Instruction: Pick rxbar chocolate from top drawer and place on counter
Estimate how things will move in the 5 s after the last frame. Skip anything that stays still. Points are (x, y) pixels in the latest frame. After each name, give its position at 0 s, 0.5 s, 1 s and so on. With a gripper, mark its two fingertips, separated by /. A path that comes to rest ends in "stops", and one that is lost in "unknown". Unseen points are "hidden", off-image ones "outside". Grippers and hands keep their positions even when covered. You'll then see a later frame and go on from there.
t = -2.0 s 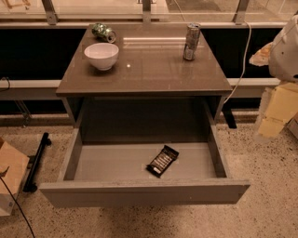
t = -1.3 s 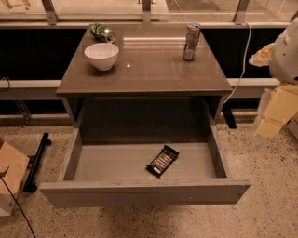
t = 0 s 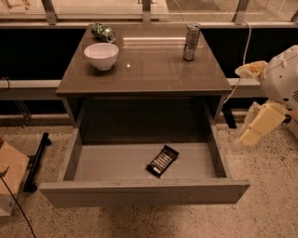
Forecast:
robot gripper with yellow fingers: (236, 71)/(237, 146) (221, 81)/(222, 151) (205, 91)/(206, 157) (192, 99)/(193, 161) (184, 106)/(184, 163) (179, 111)/(177, 164) (178, 112)/(174, 165) (174, 115)/(167, 165) (171, 119)/(161, 167) (171, 123)/(157, 168) (172, 125)/(155, 168)

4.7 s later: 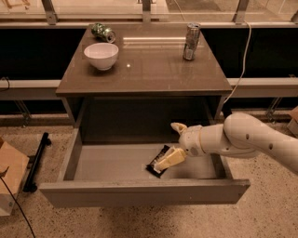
robot gripper with yellow fingers: (171, 125)/(156, 168) (172, 126)/(154, 168) (173, 125)/(154, 165) (175, 122)/(156, 161) (177, 121)/(158, 157) (175, 122)/(158, 160) (172, 124)/(157, 163) (170, 129)/(156, 171) (170, 133)/(156, 175) (168, 139)/(155, 177) (165, 144)/(154, 173)

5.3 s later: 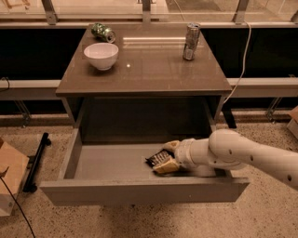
robot gripper with yellow fingers: (163, 146)/(154, 170) (163, 146)/(154, 170) (163, 146)/(154, 170) (163, 146)/(154, 170) (164, 146)/(154, 170) (164, 145)/(154, 170) (164, 145)/(154, 170) (172, 135)/(154, 173) (171, 134)/(156, 176) (164, 141)/(151, 174) (159, 148)/(150, 172)

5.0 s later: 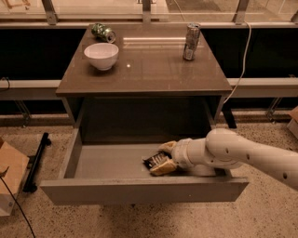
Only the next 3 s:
black rxbar chocolate bar: (160, 161) (161, 160) (162, 152) hidden (175, 124) stops
robot gripper with yellow fingers: (159, 148)/(150, 172) (158, 150)/(151, 169) (157, 142)/(152, 161) (158, 127)/(156, 135) (157, 105)/(156, 108) (157, 106)/(155, 109) (156, 106)/(154, 110)

